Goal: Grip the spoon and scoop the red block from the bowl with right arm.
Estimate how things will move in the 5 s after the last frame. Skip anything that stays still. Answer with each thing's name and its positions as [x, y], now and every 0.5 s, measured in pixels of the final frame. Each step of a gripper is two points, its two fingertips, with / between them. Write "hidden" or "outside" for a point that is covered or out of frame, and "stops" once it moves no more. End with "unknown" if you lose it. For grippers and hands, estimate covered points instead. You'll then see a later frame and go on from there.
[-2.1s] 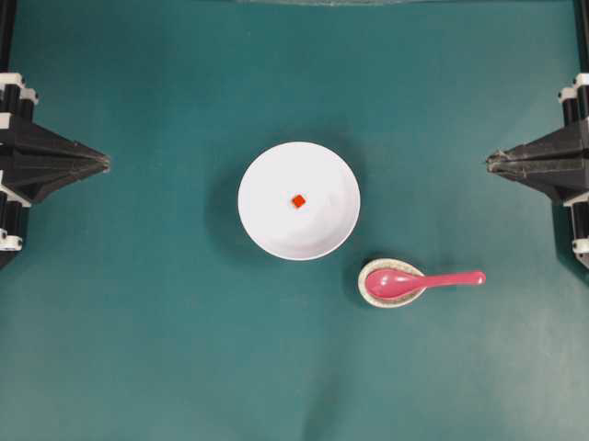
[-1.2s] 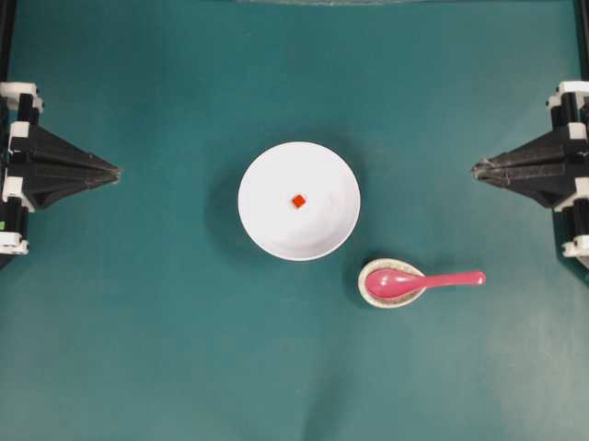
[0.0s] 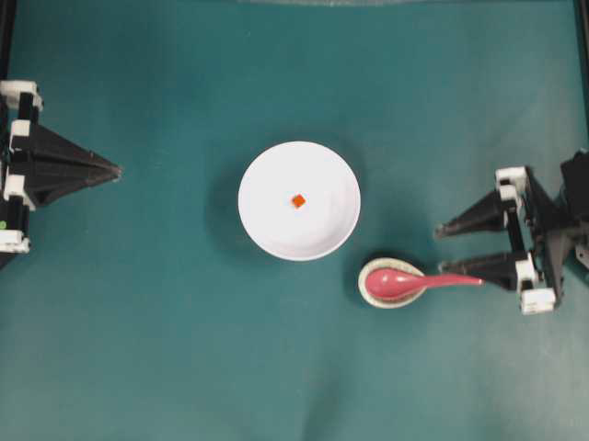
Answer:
pink spoon: [420, 282] [420, 282] [420, 282] [420, 282] [420, 282] [420, 282] [418, 282] [408, 277] [386, 261] [370, 230] [360, 199]
robot's right gripper: [449, 277]/[440, 222] [442, 303]/[438, 250] [447, 302]/[443, 250] [447, 303]/[444, 252] [446, 303]/[442, 251] [444, 298]/[441, 257] [444, 295]/[441, 261] [436, 296]/[434, 264] [412, 274]/[411, 240] [400, 243]/[400, 208] [394, 208]/[394, 173]

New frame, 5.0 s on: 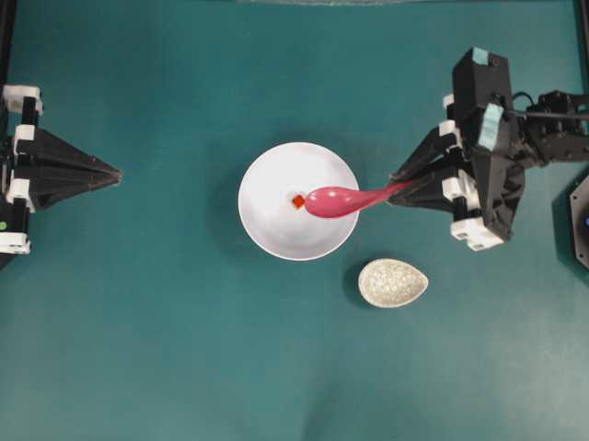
pink spoon: [360, 198] [350, 193] [343, 186] [340, 192] [337, 198] [312, 193] [295, 197] [289, 194] [290, 193] [299, 192] [312, 177]
small red block: [298, 201] [298, 201] [298, 201] [298, 201] [298, 201] [274, 198] [258, 199] [257, 196] [258, 195] [264, 193] [276, 174]
robot's right gripper: [394, 207]/[394, 172] [380, 198]/[384, 166] [363, 189]/[370, 157] [359, 201]/[364, 170] [346, 201]/[352, 170] [323, 195]/[329, 165] [307, 201]/[313, 169] [301, 197]/[306, 166] [304, 197]/[310, 166] [310, 200]/[316, 168] [335, 186]/[342, 153]

